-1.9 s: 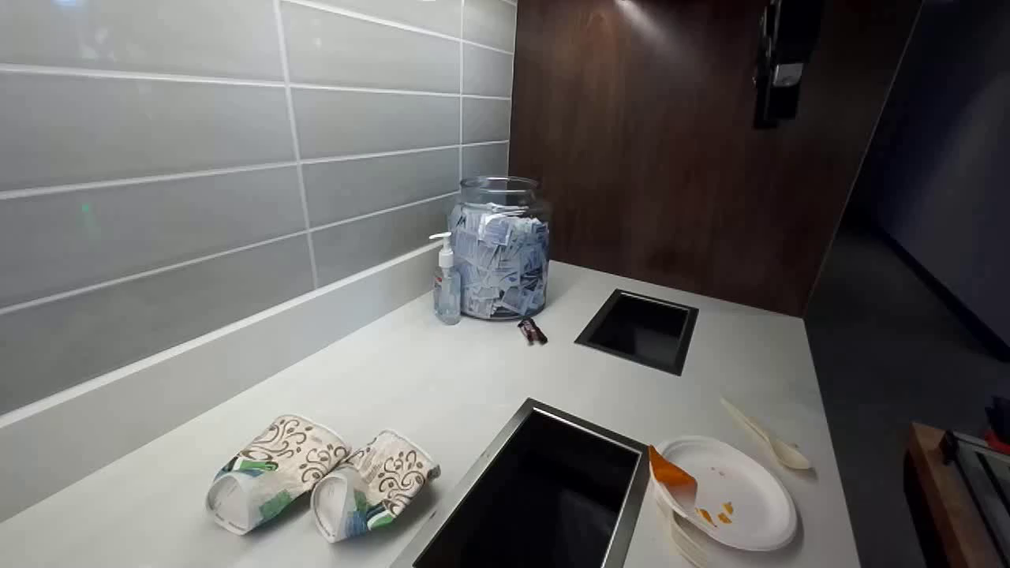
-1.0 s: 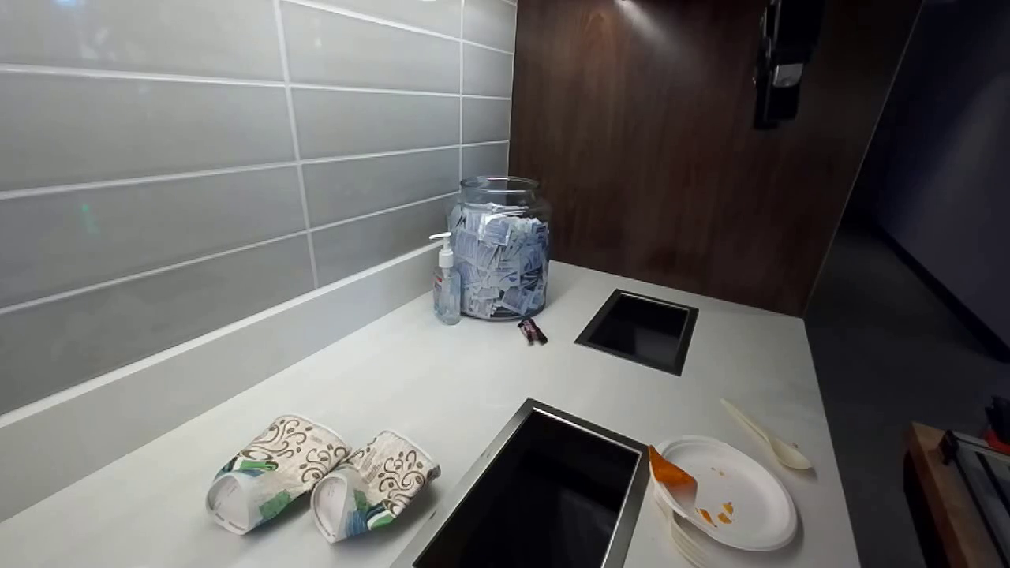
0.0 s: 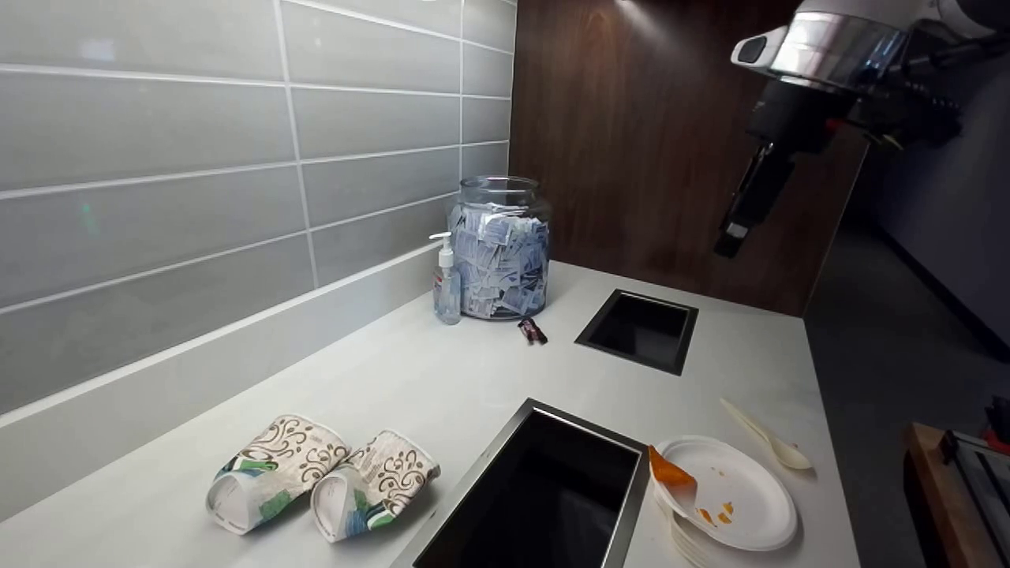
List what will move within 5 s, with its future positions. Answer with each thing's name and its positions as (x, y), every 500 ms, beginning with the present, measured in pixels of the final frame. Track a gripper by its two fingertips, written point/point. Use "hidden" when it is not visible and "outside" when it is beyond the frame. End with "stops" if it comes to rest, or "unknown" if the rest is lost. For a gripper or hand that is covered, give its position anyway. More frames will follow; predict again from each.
gripper: (725, 234)/(722, 255) (719, 240)/(714, 261) (736, 264)/(716, 283) (786, 315)/(752, 334) (781, 328)/(738, 343) (786, 339)/(742, 354) (779, 368)/(735, 380) (783, 395)/(742, 405) (779, 406)/(740, 419) (763, 420)/(747, 426) (765, 421)/(747, 429)

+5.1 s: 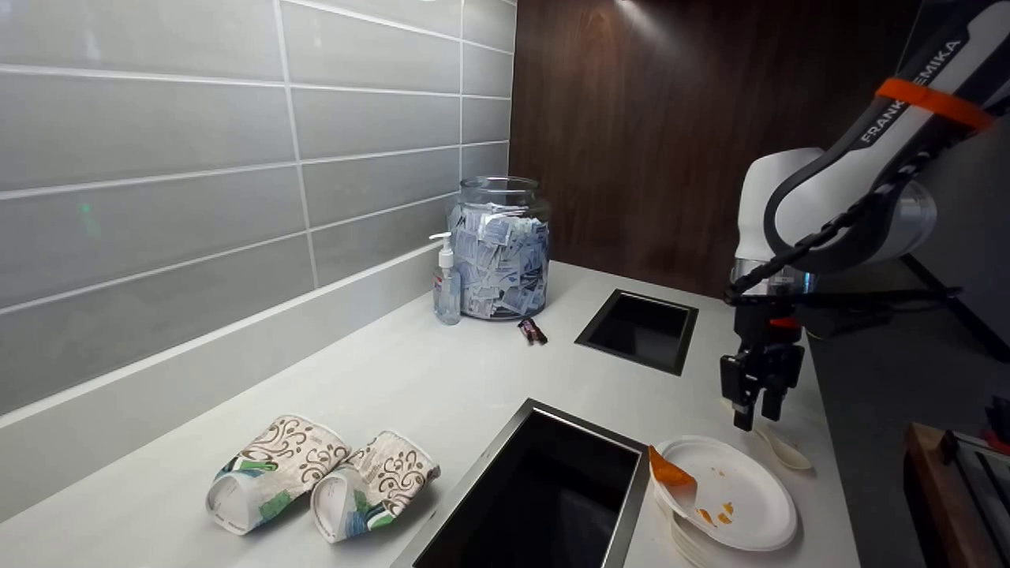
cream plastic spoon: (769, 437) (769, 437) (767, 436) (760, 433) (751, 414) (747, 407) (751, 447) (756, 469) (756, 472) (750, 484) (741, 484)
gripper: (768, 419)/(745, 429) (767, 416)/(738, 428) (752, 424)/(746, 427) (746, 422)/(740, 423) (736, 405)/(732, 406) (733, 402)/(734, 404) (734, 443)/(739, 447) (736, 465)/(744, 471) (736, 470)/(745, 476) (738, 489)/(751, 494) (728, 487)/(742, 491)

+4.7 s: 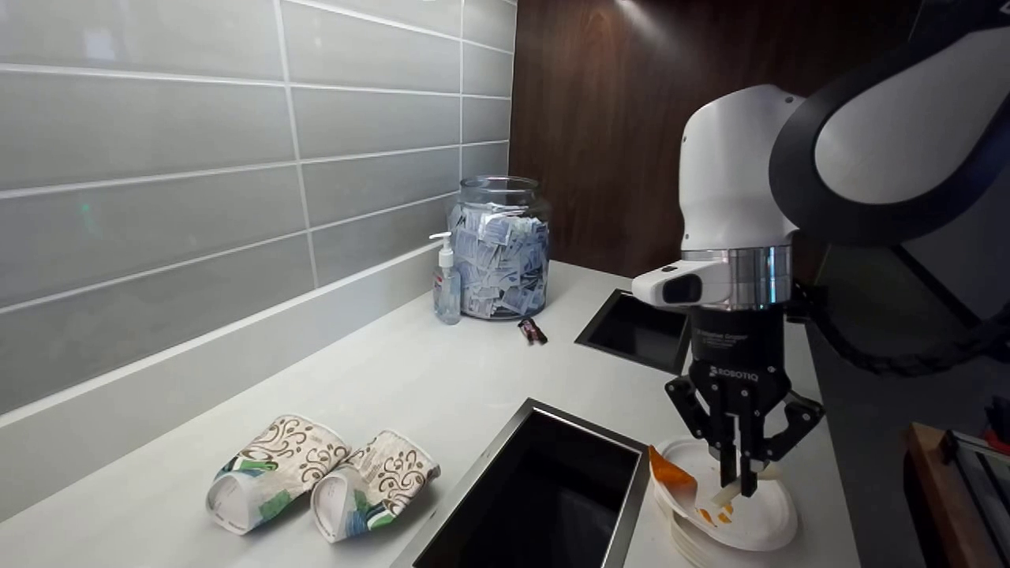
cream plastic spoon: (745, 483) (737, 486) (735, 488) (734, 492) (720, 495) (711, 494) (703, 493) (699, 492) (716, 499) (721, 494) (711, 493)
gripper: (732, 486)/(746, 491) (725, 491)/(739, 495) (725, 493)/(739, 497) (728, 504)/(743, 507) (714, 511)/(728, 514) (701, 514)/(715, 516) (694, 508)/(708, 509) (694, 506)/(707, 507) (711, 514)/(725, 515) (718, 510)/(731, 510) (707, 508)/(720, 508)

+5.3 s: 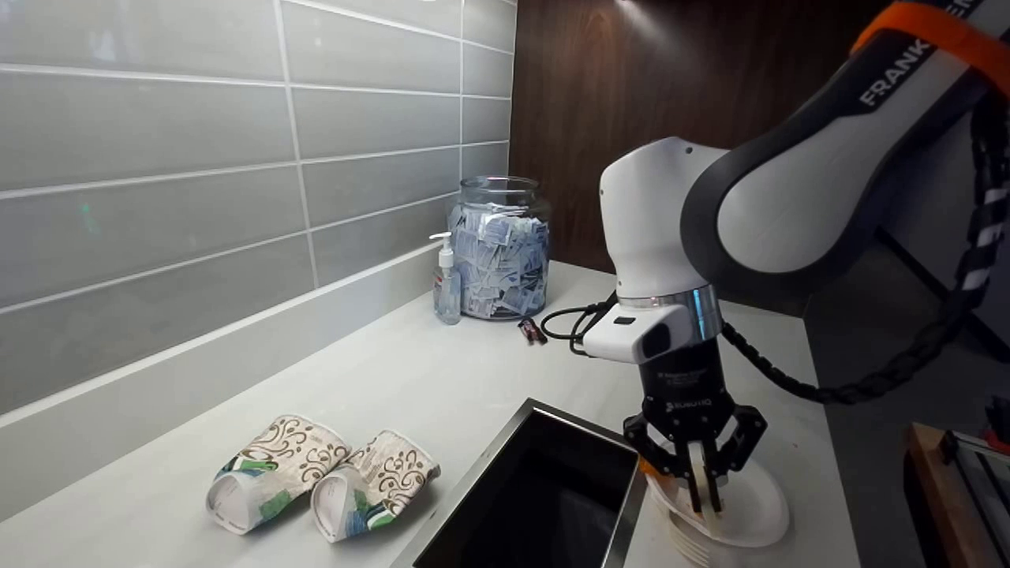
cream plastic spoon: (704, 492) (695, 486) (688, 484) (684, 484) (679, 484) (674, 484) (669, 484) (662, 481) (655, 474) (656, 467) (666, 463)
orange tortilla chip: (656, 464) (652, 462) (647, 459) (643, 458) (637, 463) (631, 470) (627, 473) (622, 477) hidden hidden hidden
gripper: (699, 506)/(712, 505) (691, 500)/(703, 499) (685, 499)/(698, 498) (679, 498)/(691, 497) (673, 499)/(685, 498) (668, 499)/(681, 498) (664, 499)/(676, 497) (657, 498)/(669, 496) (647, 486)/(659, 485) (645, 481)/(658, 480) (659, 480)/(672, 479)

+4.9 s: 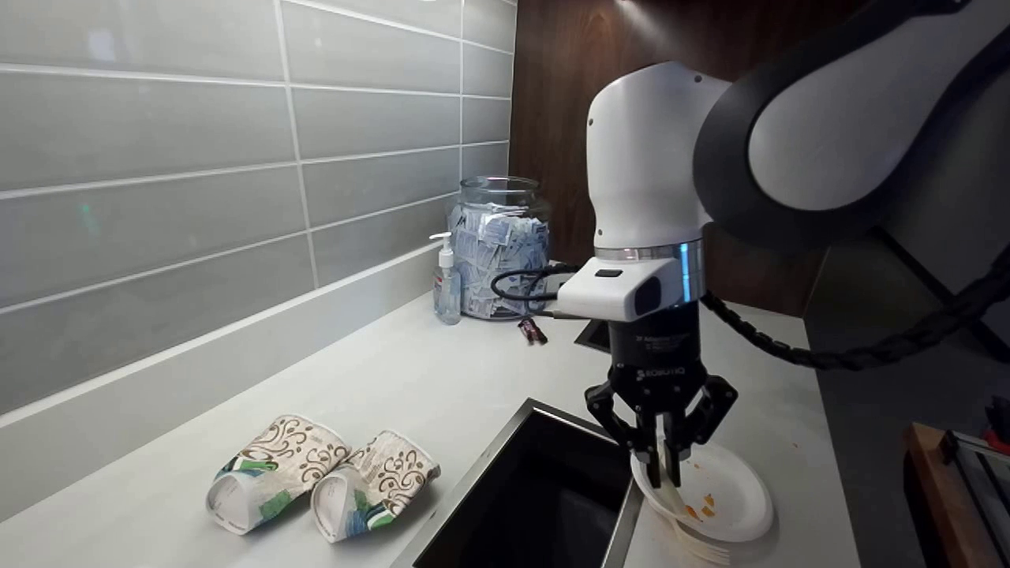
cream plastic spoon: (664, 465) (678, 450) (691, 435) (655, 400) (656, 379) (673, 372) (685, 364) (694, 375) (699, 404) (696, 412) (696, 412)
gripper: (656, 481)/(669, 480) (677, 473)/(691, 472) (678, 451)/(692, 453) (638, 412)/(649, 417) (641, 383)/(650, 389) (658, 372)/(666, 378) (671, 360)/(676, 366) (680, 371)/(683, 377) (681, 398)/(684, 403) (677, 386)/(683, 410) (675, 361)/(673, 395)

